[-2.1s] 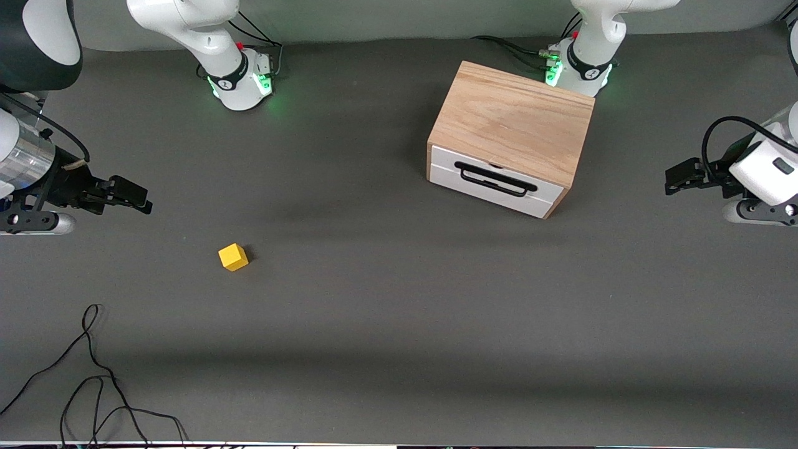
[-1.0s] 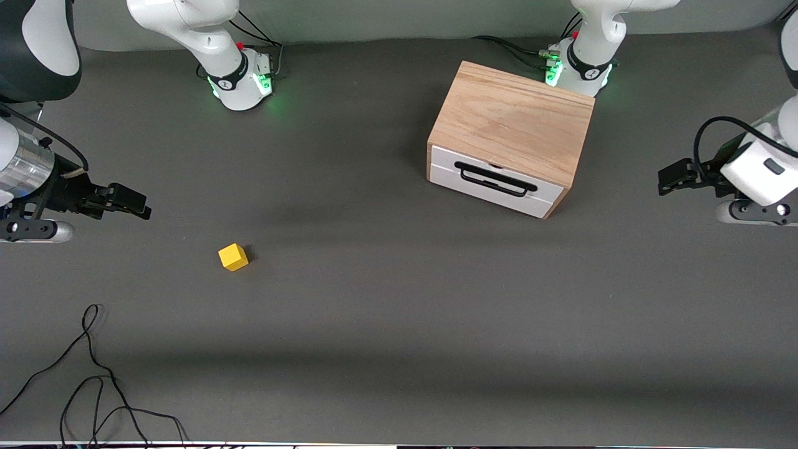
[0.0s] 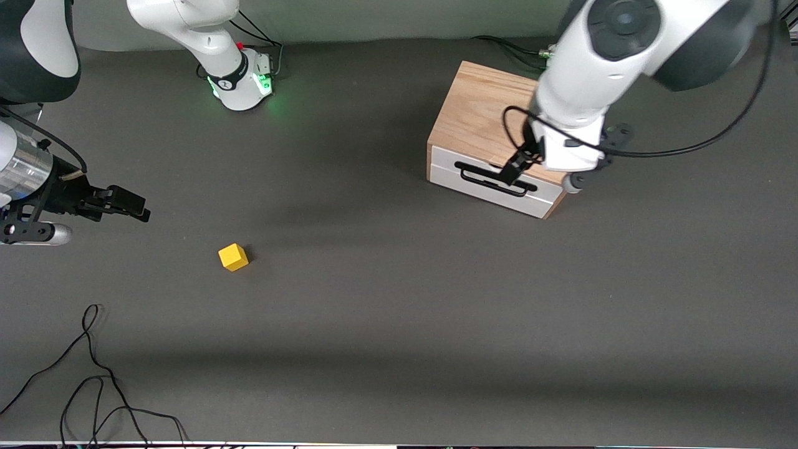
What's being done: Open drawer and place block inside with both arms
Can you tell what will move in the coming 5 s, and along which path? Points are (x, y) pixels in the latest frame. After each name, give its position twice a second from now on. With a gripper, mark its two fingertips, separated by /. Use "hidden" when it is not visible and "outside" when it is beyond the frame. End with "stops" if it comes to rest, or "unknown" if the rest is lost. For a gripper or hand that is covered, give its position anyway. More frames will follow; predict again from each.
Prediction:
white-fronted wooden drawer: (505, 153) (505, 153) (505, 153) (505, 153) (505, 153) (505, 153) (505, 153) (504, 156) (500, 166) (496, 177) (492, 185)
robot's left gripper: (510, 178)/(542, 145) (498, 186)/(514, 145) (495, 202)/(508, 163) (488, 216)/(500, 179) (487, 219)/(499, 184) (485, 214)/(495, 180) (482, 216)/(492, 183) (480, 221)/(491, 187) (472, 237)/(483, 204) (468, 248)/(479, 215) (462, 259)/(474, 225)

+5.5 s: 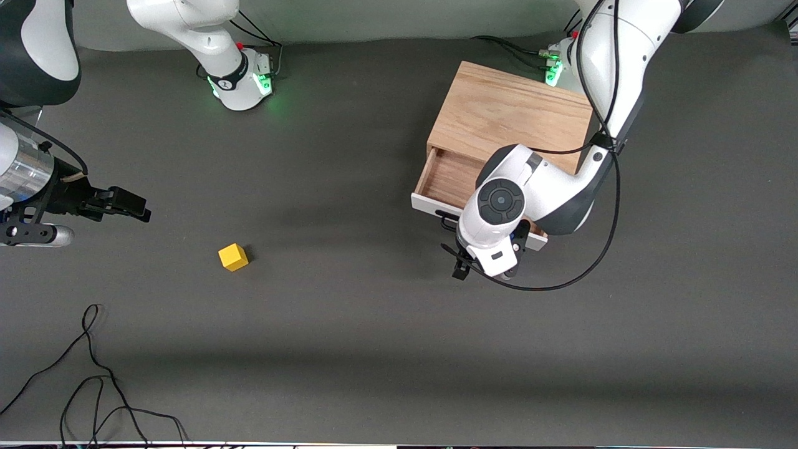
robot's left gripper: (459, 267)/(470, 234) (456, 268)/(468, 235) (447, 284)/(459, 251) (450, 298)/(463, 264) (519, 291)/(549, 260) (632, 254)/(677, 237) (657, 230)/(707, 221) (665, 213)/(719, 209) stops
robot's right gripper: (104, 217)/(147, 217) (103, 217)/(147, 218) (99, 217)/(143, 218) (99, 217)/(142, 218) (102, 217)/(145, 218) (109, 220)/(152, 221) (116, 219)/(158, 220) (147, 233)/(186, 226) (188, 242)/(222, 231) (208, 251)/(238, 237) (223, 262)/(253, 247)

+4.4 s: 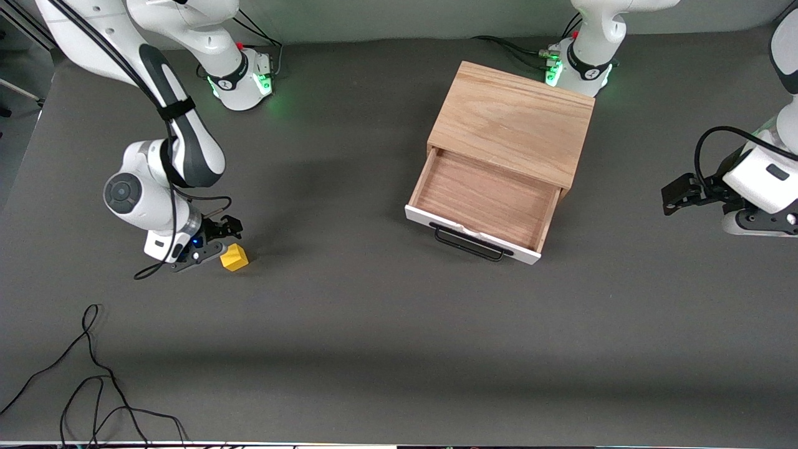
yellow block: (233, 257) (235, 258) (238, 258) (232, 261) (246, 254) (293, 233) (383, 198) (456, 186) (469, 197) hidden hidden
robot's right gripper: (206, 250)/(237, 236) (223, 261)/(252, 247) (226, 264)/(247, 253) (224, 266)/(241, 257) (209, 267)/(230, 258) (281, 236)/(305, 232) (372, 197)/(397, 197) (445, 187)/(468, 190) (458, 197)/(480, 200) stops

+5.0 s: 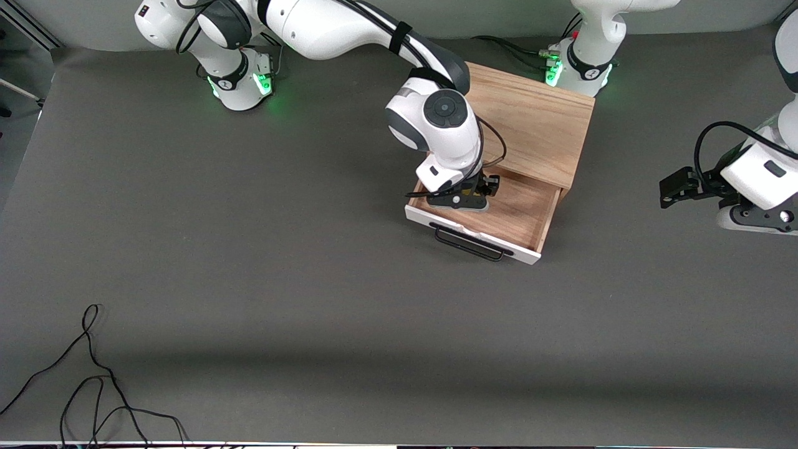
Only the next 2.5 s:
robot's right gripper: (461, 197)/(482, 198) (456, 197)/(489, 199) (440, 202)/(480, 206) (335, 237)/(378, 240) (192, 222)/(233, 223) (133, 194)/(177, 195)

